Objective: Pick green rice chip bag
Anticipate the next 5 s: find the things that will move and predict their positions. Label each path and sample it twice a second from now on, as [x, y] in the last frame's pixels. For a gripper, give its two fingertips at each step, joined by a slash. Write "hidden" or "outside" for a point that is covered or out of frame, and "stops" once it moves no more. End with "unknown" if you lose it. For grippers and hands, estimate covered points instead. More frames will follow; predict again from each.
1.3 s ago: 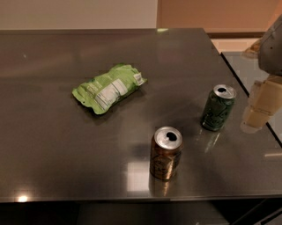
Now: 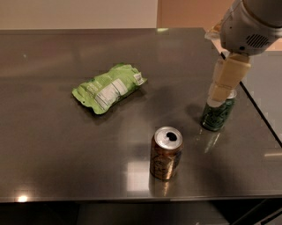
green rice chip bag: [109, 89] [109, 89] [109, 89] [109, 89] [109, 89] [109, 89] [109, 89] [114, 88] [119, 78] [121, 64] [121, 54]
robot gripper: [214, 105]/[207, 36] [191, 99]/[178, 36] [167, 93]/[150, 37] [149, 90]/[127, 41] [140, 94]/[116, 51] [132, 97]/[104, 62] [125, 97]/[104, 75] [127, 91]/[112, 75] [132, 80]/[119, 67] [136, 66]/[123, 52] [137, 57]/[124, 43]

